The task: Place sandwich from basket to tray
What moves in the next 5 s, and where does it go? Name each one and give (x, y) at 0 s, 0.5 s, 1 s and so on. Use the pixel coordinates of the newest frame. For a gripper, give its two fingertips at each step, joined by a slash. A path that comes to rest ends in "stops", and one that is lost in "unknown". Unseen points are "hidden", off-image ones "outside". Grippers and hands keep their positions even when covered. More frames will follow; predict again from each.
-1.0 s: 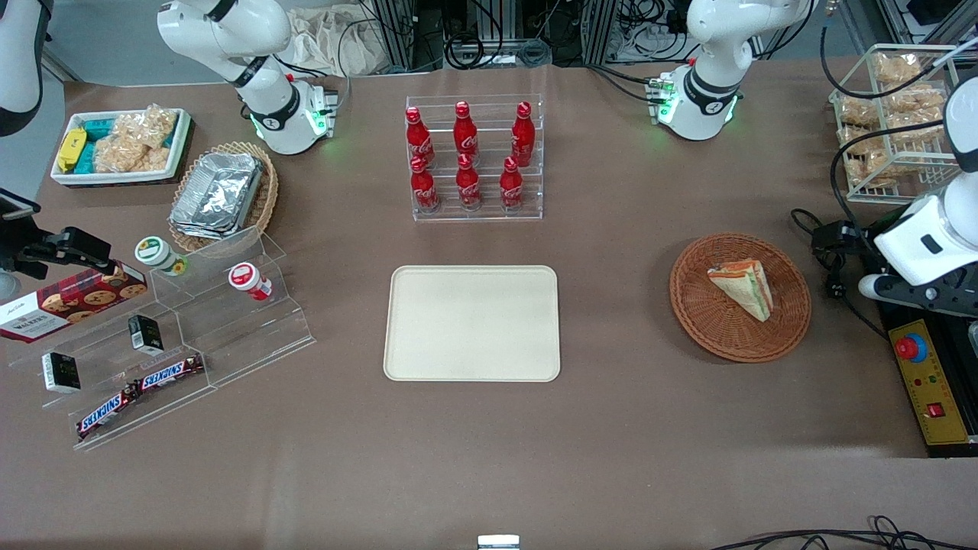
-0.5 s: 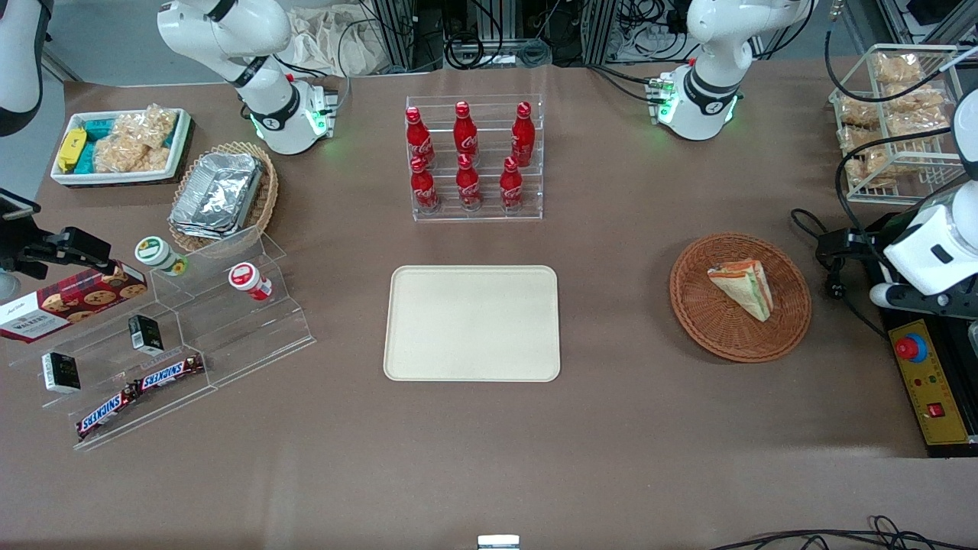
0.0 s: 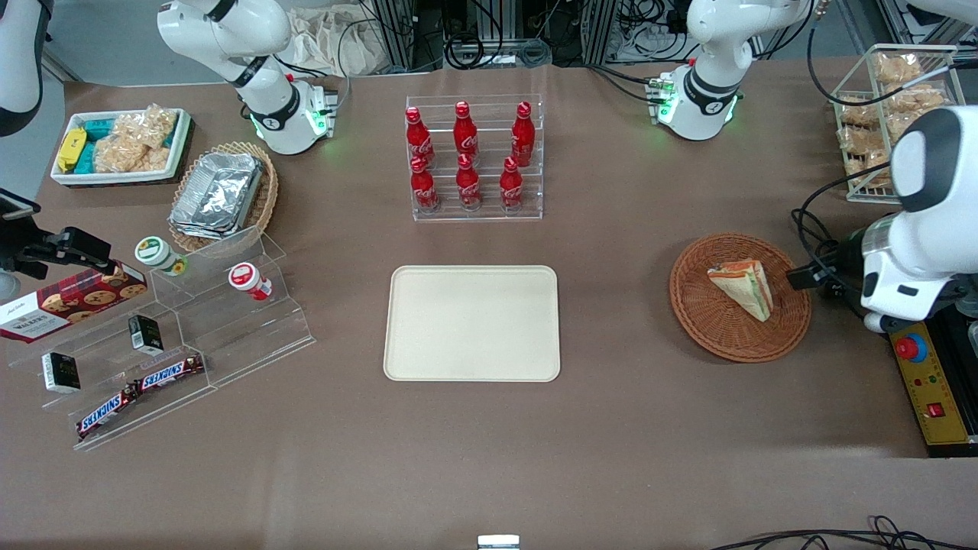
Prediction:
triangular sandwich: (744, 287) (744, 287) (744, 287) (744, 287) (744, 287) (750, 287) (773, 288) (725, 292) (588, 308) (528, 318) (527, 318)
gripper: (795, 281)/(840, 256) (777, 296)/(806, 262) (763, 299)/(784, 263) (754, 295)/(774, 260) (742, 291)/(762, 258) (743, 288)/(752, 272) (788, 285)/(793, 277) (721, 280)/(730, 274) (563, 299)/(572, 296) (522, 305)/(533, 302) (519, 320)/(556, 308)

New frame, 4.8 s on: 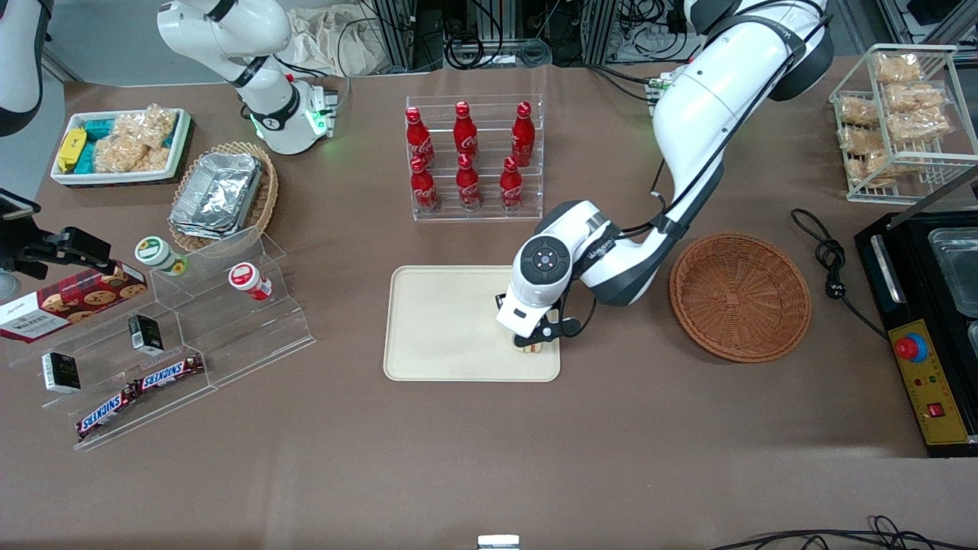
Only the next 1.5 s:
gripper: (516, 311)/(544, 303) (587, 340)/(631, 319) (693, 310)/(744, 294) (793, 269)/(851, 264)

